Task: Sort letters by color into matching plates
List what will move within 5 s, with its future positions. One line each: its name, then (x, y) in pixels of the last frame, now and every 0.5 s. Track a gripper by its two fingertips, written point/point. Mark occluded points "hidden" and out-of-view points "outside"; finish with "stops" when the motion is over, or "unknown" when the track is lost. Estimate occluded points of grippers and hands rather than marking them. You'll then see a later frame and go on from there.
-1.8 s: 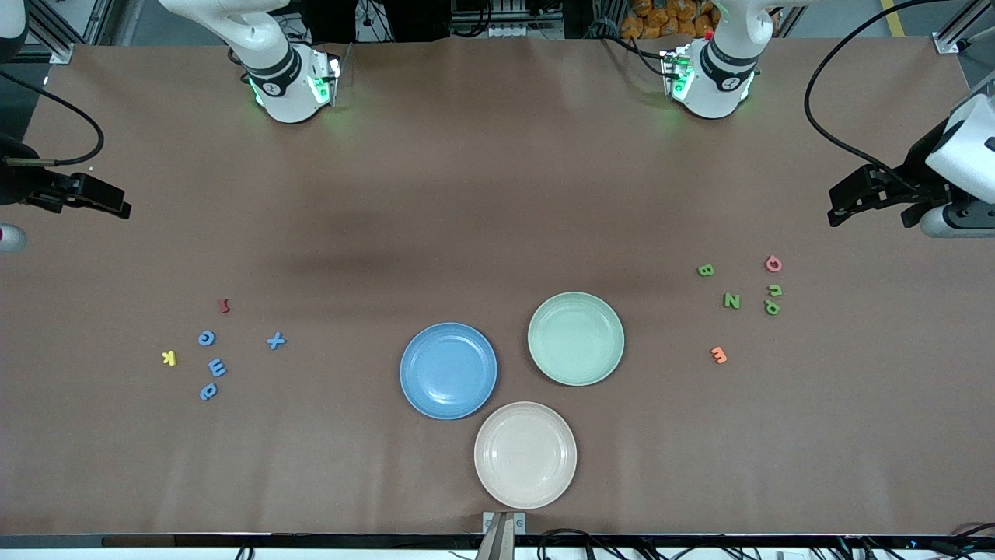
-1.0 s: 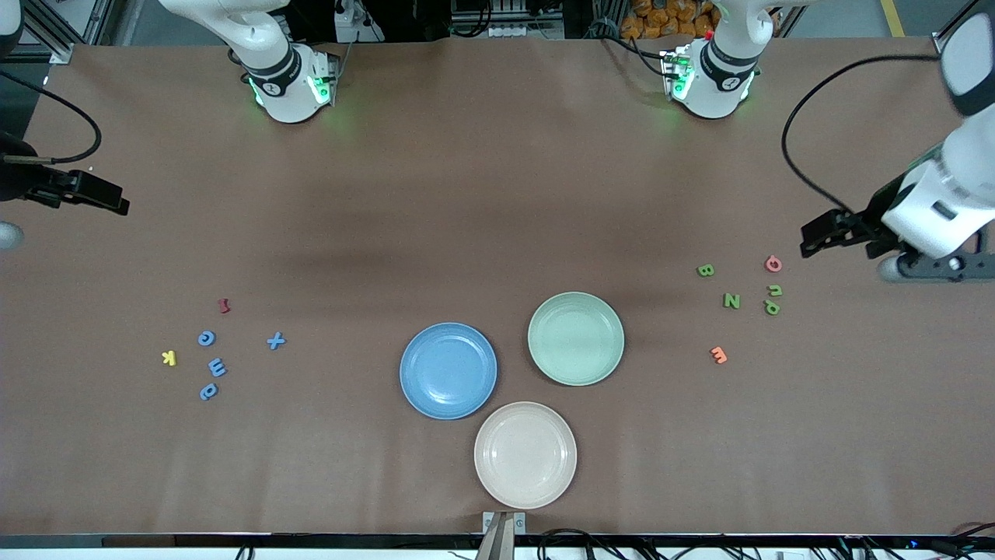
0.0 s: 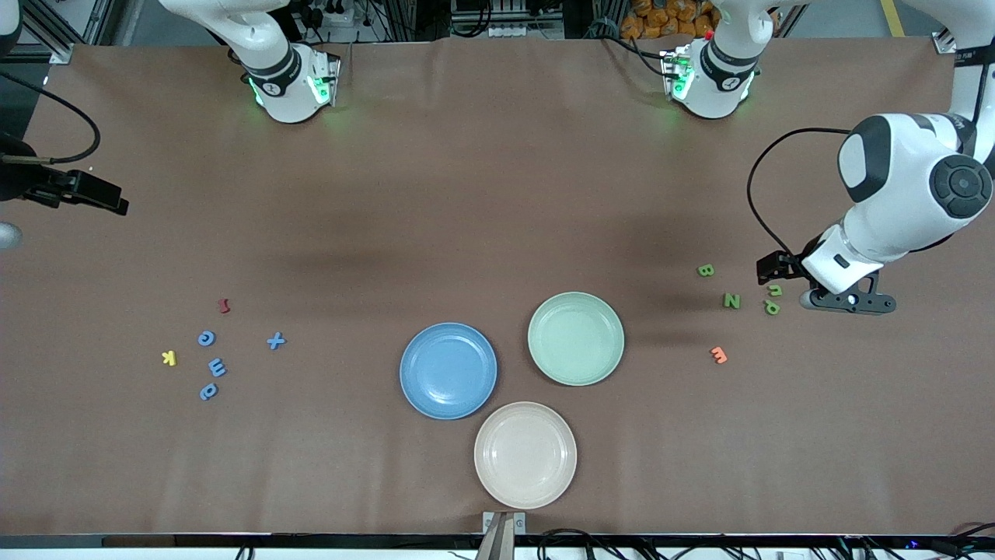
robot's left gripper: (761, 281)/(808, 285) (768, 288)/(811, 297) (766, 292)/(807, 306) (765, 291)/(803, 306) (762, 296)/(795, 310) (758, 300)/(789, 314) (759, 303)/(789, 316) (759, 304)/(786, 316) (761, 306)/(782, 315) (765, 309)/(777, 314) (770, 315)/(783, 321)
robot's right gripper: (64, 202)/(125, 209) (60, 208)/(120, 216) (59, 219)/(110, 236) (99, 252)/(131, 289) (165, 291)/(170, 339) (211, 318)/(202, 365) (241, 329)/(233, 372) (261, 328)/(258, 368) (268, 319)/(271, 357) (270, 319)/(274, 355) (274, 327)/(277, 354)

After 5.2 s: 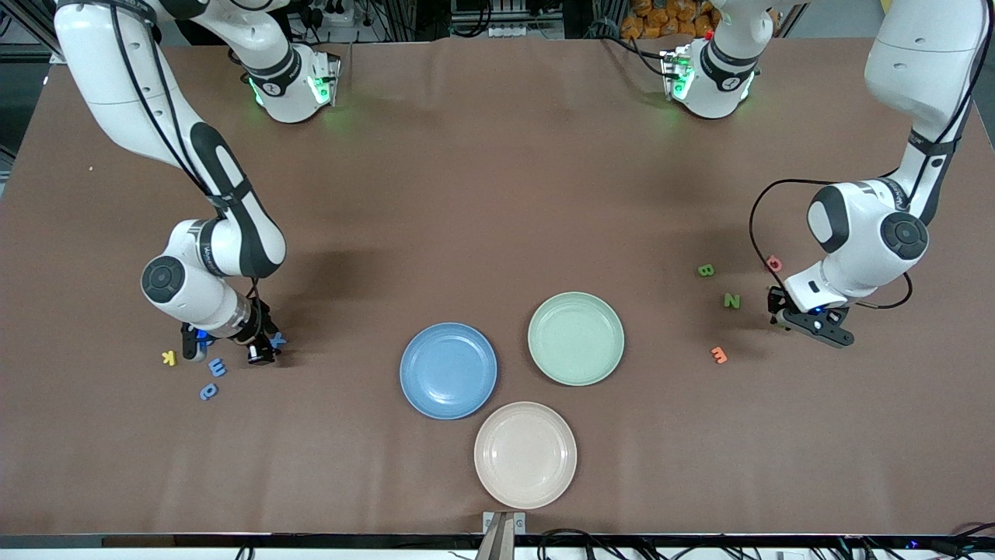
blue letter X: (277, 341) (277, 341) (277, 341) (277, 341) (278, 343) (282, 346) (306, 360) (382, 346) (453, 328) (460, 337) (451, 342)
robot's left gripper: (774, 322)/(787, 327) (755, 333)/(768, 338) (709, 335)/(723, 340) (646, 340)/(660, 344) (592, 336)/(605, 338) (577, 332)/(590, 333) (577, 331)/(617, 335) (655, 318)/(702, 324) (722, 311)/(768, 318) (730, 304)/(770, 309) (724, 304)/(758, 308)
robot's right gripper: (275, 332)/(277, 353) (276, 337)/(277, 351) (273, 337)/(277, 350) (271, 338)/(277, 350) (271, 343)/(279, 351) (274, 346)/(283, 353) (296, 359)/(306, 364) (368, 356)/(380, 359) (438, 341)/(453, 341) (435, 349)/(468, 350) (334, 373)/(377, 372)

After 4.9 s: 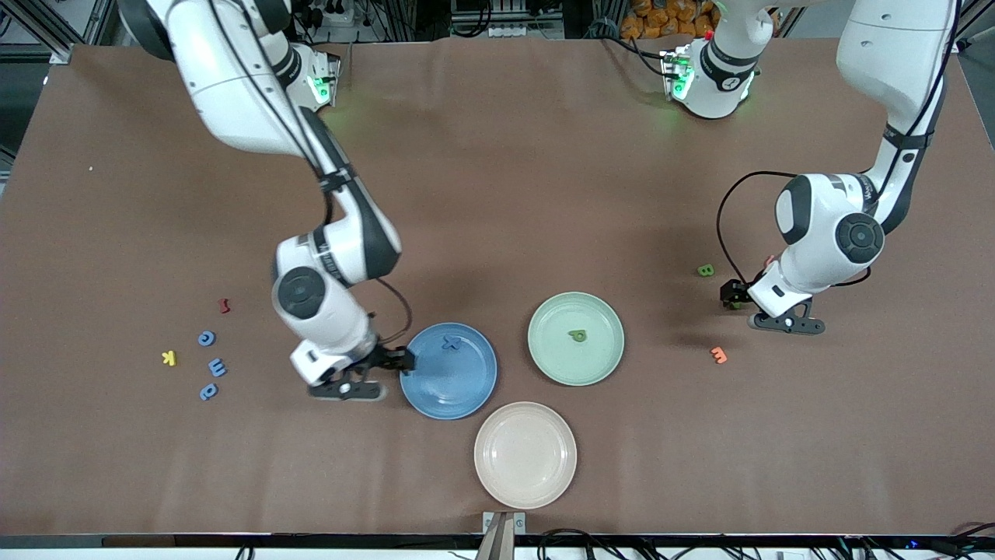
green letter N: (732, 300) (732, 300) (733, 301) (734, 303) (734, 311) (734, 316) hidden hidden hidden hidden (591, 344)
robot's left gripper: (726, 304)/(760, 307) (721, 303)/(753, 306) (719, 299)/(748, 302) (727, 298)/(743, 301) (729, 304)/(743, 306) (723, 318)/(738, 321) (678, 326)/(694, 329) (630, 329)/(645, 332) (608, 336)/(623, 339) (589, 335)/(609, 340) (598, 321)/(641, 328)
robot's right gripper: (358, 370)/(401, 371) (259, 364)/(303, 359) (205, 362)/(248, 351) (174, 369)/(217, 355) (185, 372)/(226, 358) (191, 373)/(228, 361) (204, 374)/(230, 365) (211, 373)/(227, 368) (212, 373)/(224, 370) (210, 376)/(222, 373) (258, 380)/(269, 382)

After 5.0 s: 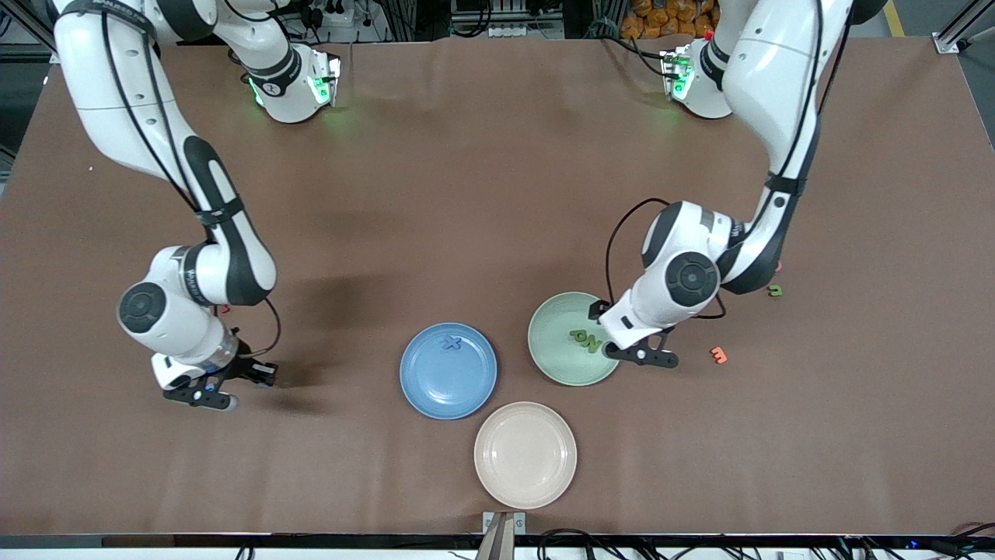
blue letter E: hidden hidden (409, 371) (461, 357) (472, 353) stops
robot's left gripper: (598, 321)/(640, 328) (643, 300)/(686, 308) (673, 285)/(715, 290) (702, 280)/(743, 279) (704, 279)/(742, 273) (700, 276)/(736, 267) (691, 270)/(722, 262) (692, 270)/(717, 263) (691, 271)/(717, 264) (691, 272)/(715, 267) (696, 272)/(709, 270)
robot's right gripper: (257, 380)/(269, 382) (338, 373)/(348, 378) (406, 367)/(415, 372) (446, 353)/(462, 359) (412, 362)/(449, 373) (311, 370)/(350, 379) (224, 359)/(264, 367) (190, 342)/(228, 353) (177, 340)/(214, 352) (181, 339)/(216, 351) (189, 336)/(221, 347)

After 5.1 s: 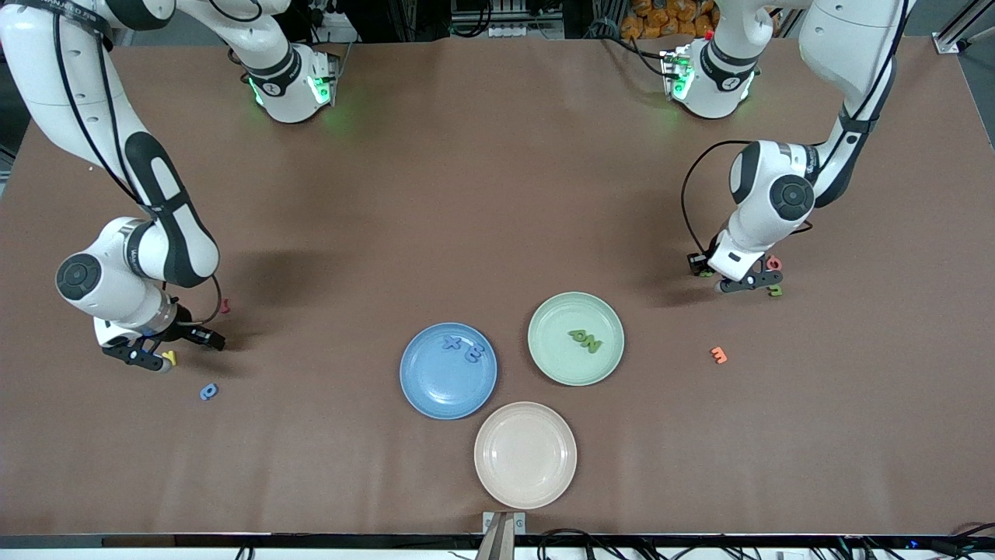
green letter B: (706, 271) (709, 280) (711, 296) hidden hidden hidden (572, 319) stops
robot's left gripper: (696, 272)/(710, 270) (699, 281)/(713, 279) (700, 297)/(715, 294) (640, 305)/(656, 306) (596, 309)/(612, 310) (574, 309)/(589, 312) (575, 314)/(611, 318) (618, 307)/(661, 311) (649, 300)/(692, 302) (683, 298)/(726, 300) (699, 294)/(742, 294)
robot's right gripper: (192, 336)/(221, 346) (198, 339)/(210, 343) (204, 347)/(217, 351) (258, 361)/(270, 367) (347, 363)/(359, 370) (421, 360)/(433, 366) (420, 359)/(446, 371) (352, 374)/(389, 385) (263, 389)/(299, 404) (195, 379)/(227, 400) (182, 371)/(207, 399)

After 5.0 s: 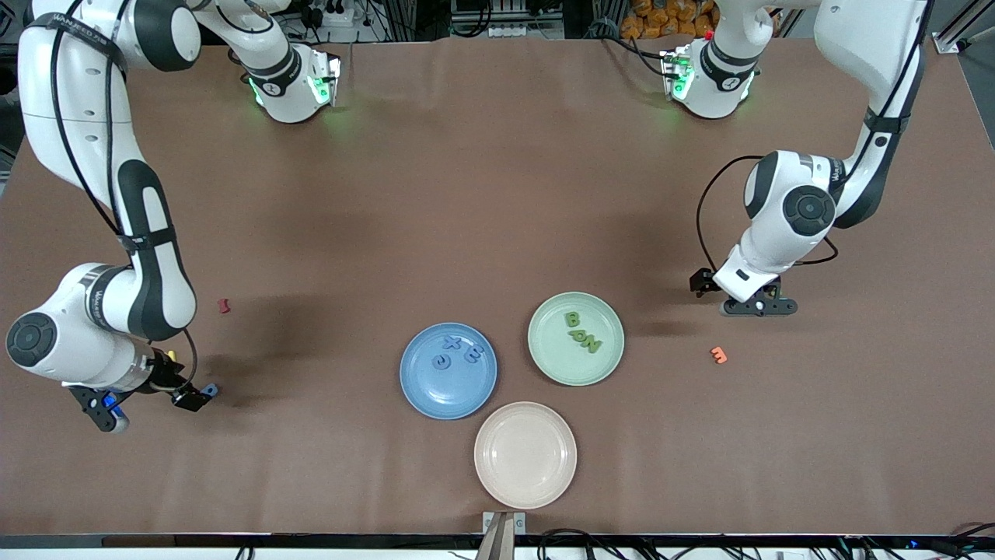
blue letter P: (208, 390) (208, 390) (208, 390) (207, 390) (207, 390) (249, 392) (296, 395) (367, 381) (421, 367) (444, 368) (442, 374)
robot's left gripper: (699, 294)/(742, 294) (718, 289)/(759, 286) (733, 285)/(773, 279) (749, 288)/(785, 277) (770, 285)/(809, 279) (766, 284)/(805, 281) (766, 287)/(804, 284) (762, 288)/(798, 285) stops
robot's right gripper: (182, 371)/(207, 399) (192, 369)/(214, 398) (194, 373)/(215, 402) (202, 386)/(210, 398) (202, 389)/(208, 397) (214, 389)/(223, 395) (276, 398)/(286, 403) (359, 387)/(370, 390) (410, 371)/(422, 373) (423, 364)/(446, 368) (380, 379)/(422, 382)

